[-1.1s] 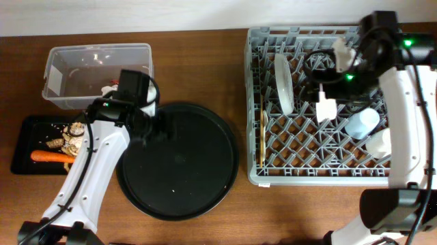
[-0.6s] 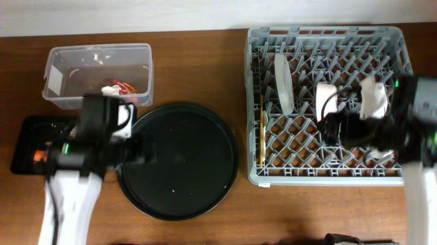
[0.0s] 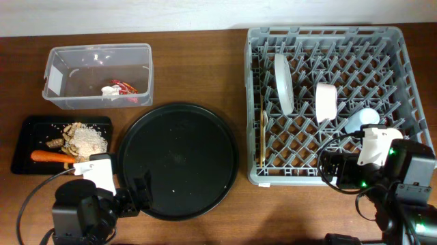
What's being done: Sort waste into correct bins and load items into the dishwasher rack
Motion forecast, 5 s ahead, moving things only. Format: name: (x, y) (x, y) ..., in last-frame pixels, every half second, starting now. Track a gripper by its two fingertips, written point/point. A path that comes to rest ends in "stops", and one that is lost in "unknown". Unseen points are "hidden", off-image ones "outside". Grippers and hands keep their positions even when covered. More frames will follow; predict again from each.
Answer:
robot's left gripper: (109, 175)/(148, 171) (109, 175)/(148, 171) (109, 176)/(148, 171) (109, 176)/(148, 171) (109, 176)/(148, 171) (109, 176)/(148, 171) (108, 168)/(144, 163) (111, 156)/(148, 155) stops
robot's right gripper: (321, 153)/(359, 153) (318, 148)/(355, 148) (310, 149)/(349, 141) (302, 147)/(340, 139) (299, 153)/(335, 144) stops

